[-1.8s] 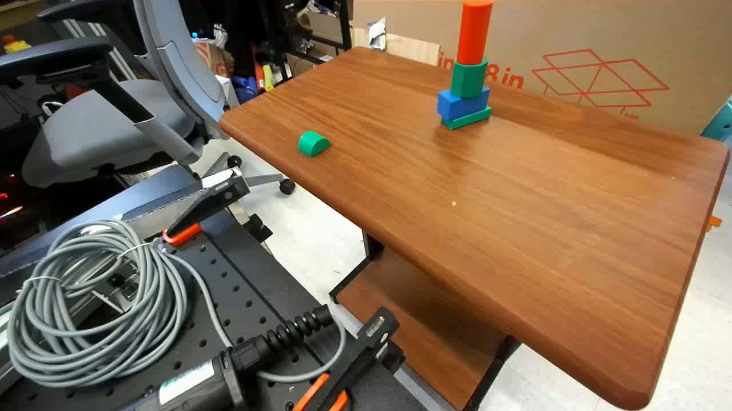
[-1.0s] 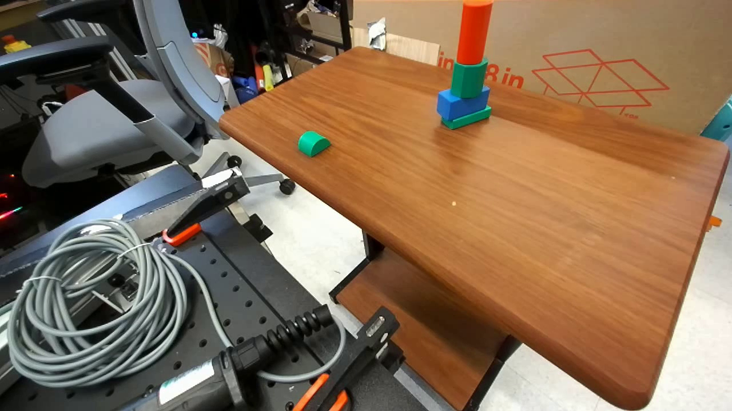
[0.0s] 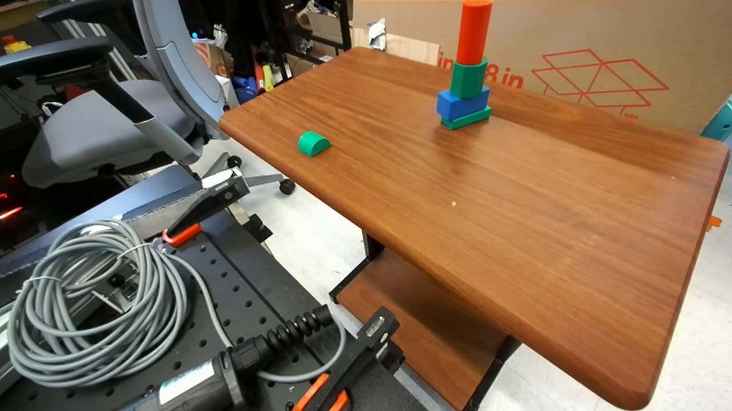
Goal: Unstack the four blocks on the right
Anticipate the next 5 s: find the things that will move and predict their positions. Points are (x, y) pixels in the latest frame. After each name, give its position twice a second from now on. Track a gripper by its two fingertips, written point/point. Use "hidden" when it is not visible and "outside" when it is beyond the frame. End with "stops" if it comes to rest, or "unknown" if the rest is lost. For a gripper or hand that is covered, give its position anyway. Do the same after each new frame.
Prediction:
orange cylinder block: (474, 32) (474, 32) (474, 32) (474, 32) (474, 32) (474, 32) (474, 32) (474, 32) (478, 27) (487, 17) (502, 39)
gripper: outside outside outside outside outside outside outside (501, 10)/outside (492, 19)/(463, 12) (494, 15)/(474, 11) outside

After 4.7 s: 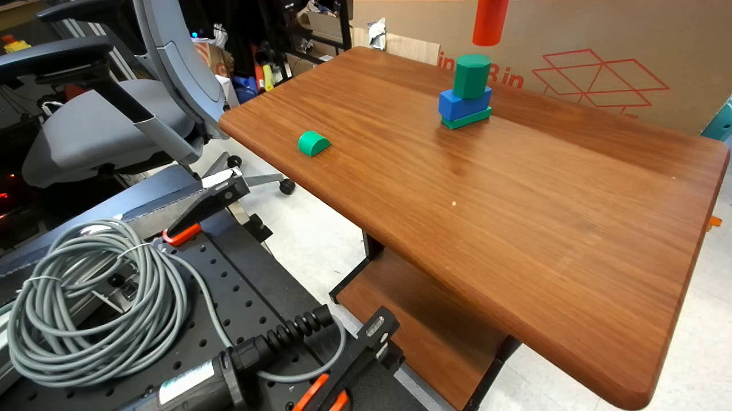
orange cylinder block: (491, 13) (512, 62) (533, 110) (549, 153) (542, 173) (536, 188) stops
gripper: outside outside (574, 36)/(544, 28) (559, 158)/(534, 142) (543, 183)/(520, 166) (590, 151)/(531, 118) outside outside outside (475, 4)/outside (478, 59)/(443, 38)

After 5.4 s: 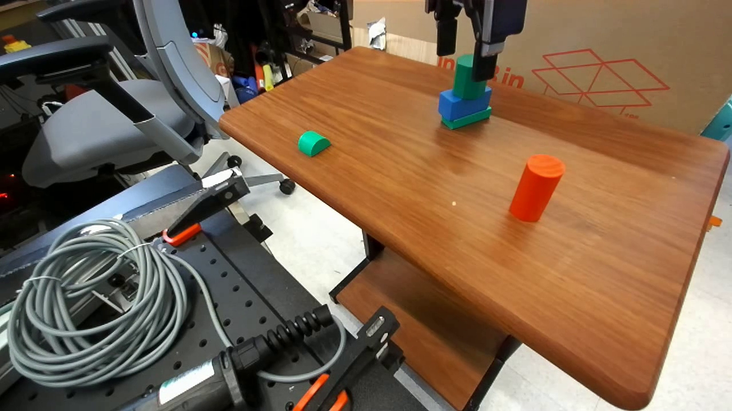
green octagonal block: (471, 76) (471, 76) (477, 76) (477, 71) (466, 91) (438, 156) (431, 187) (437, 186) stops
gripper: (481, 79)/(447, 56) (485, 84)/(454, 64) (475, 81)/(460, 70) (483, 69)/(464, 59) (474, 94)/(449, 82) (443, 172)/(416, 157) (434, 201)/(407, 186) (446, 202)/(408, 183) (482, 156)/(417, 127) (518, 19)/(456, 4) outside

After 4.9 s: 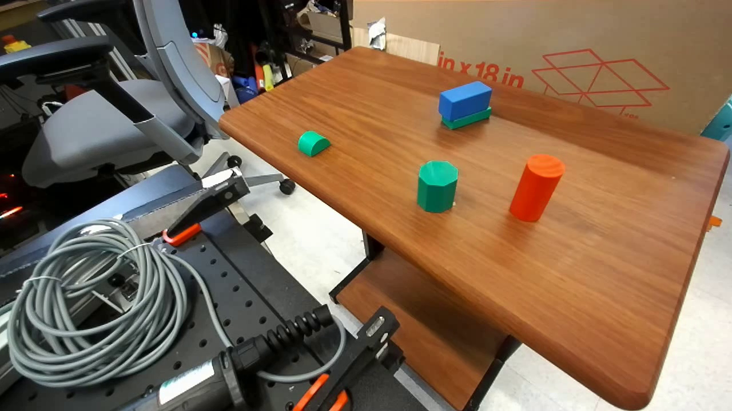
blue rectangular block: (465, 100) (465, 100) (465, 100) (465, 100) (465, 100) (465, 100) (465, 100) (471, 98) (503, 76) (553, 67) (617, 92)
gripper: outside outside (530, 5)/outside (490, 66)/(452, 44) (479, 105)/(445, 79) (463, 113)/(435, 84) (460, 121)/(438, 98) (458, 116)/(446, 105) (477, 106)/(462, 95) (536, 74)/(516, 62) (618, 130)/(590, 112)

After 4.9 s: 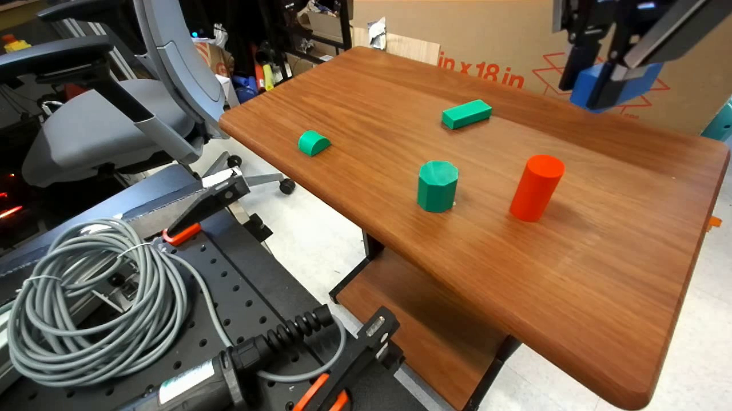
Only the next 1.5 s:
blue rectangular block: (615, 83) (621, 116) (626, 149) (630, 175)
gripper: (598, 110)/(573, 93) (628, 163)/(601, 144) (625, 186)/(587, 159) (677, 154)/(598, 114)

